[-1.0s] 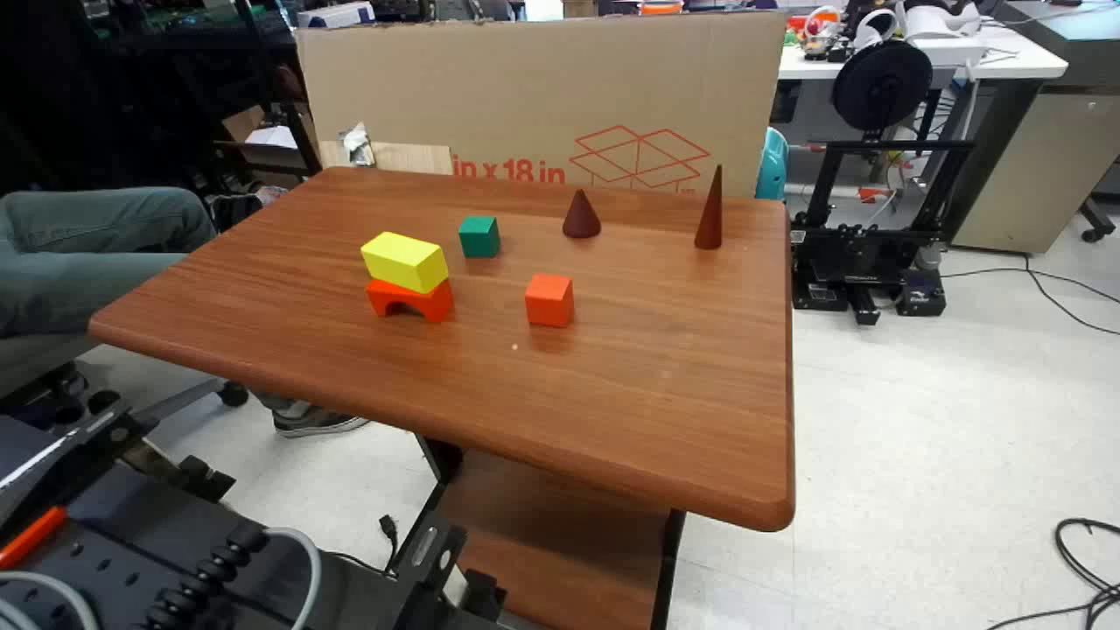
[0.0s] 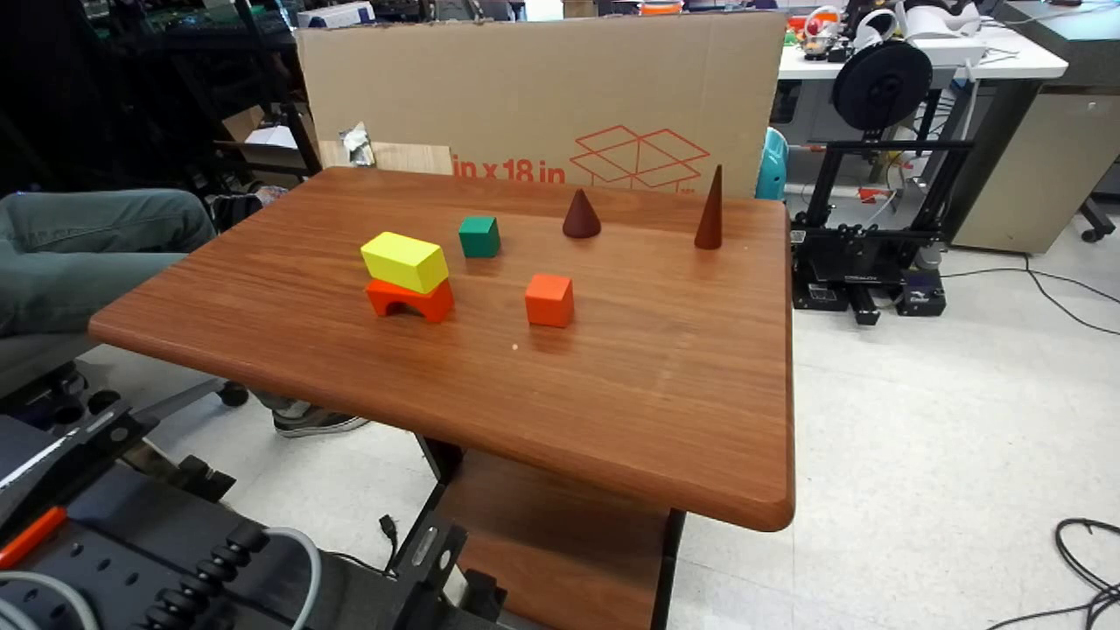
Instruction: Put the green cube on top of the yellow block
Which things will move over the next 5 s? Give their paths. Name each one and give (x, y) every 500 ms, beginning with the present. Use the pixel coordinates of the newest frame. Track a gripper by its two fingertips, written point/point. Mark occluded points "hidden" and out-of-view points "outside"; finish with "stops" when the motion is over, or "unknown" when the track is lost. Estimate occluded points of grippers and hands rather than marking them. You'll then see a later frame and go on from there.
green cube: (479, 236) (479, 236) (479, 236) (479, 236) (479, 236) (479, 236) (479, 236) (478, 236) (443, 240) (372, 200) (343, 171)
gripper: outside outside outside (367, 116)/(282, 114) (482, 159)/(396, 171) (497, 187)/(417, 196) (508, 218)/(428, 225) (501, 243)/(448, 244) (463, 253)/(436, 247) (392, 221)/(364, 209) (371, 196)/(345, 184)

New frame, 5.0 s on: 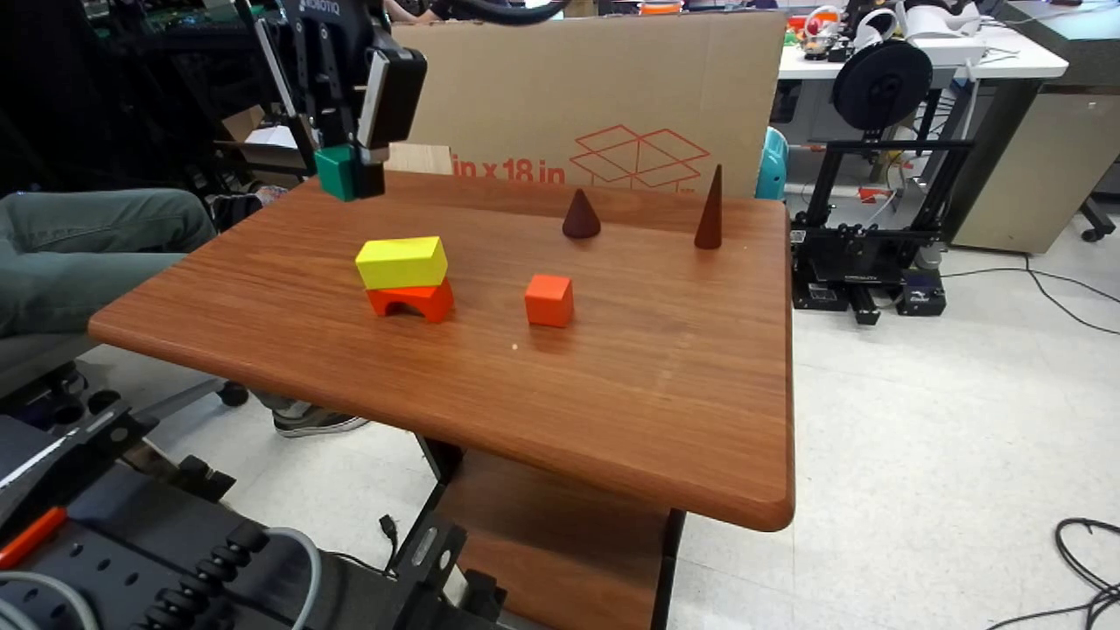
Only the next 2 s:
green cube: (343, 171) (400, 194) (395, 205) (394, 230) (392, 236)
gripper: (371, 196)/(345, 184) (433, 215)/(405, 209) (425, 224)/(398, 218) (422, 249)/(395, 243) (418, 251)/(388, 244)

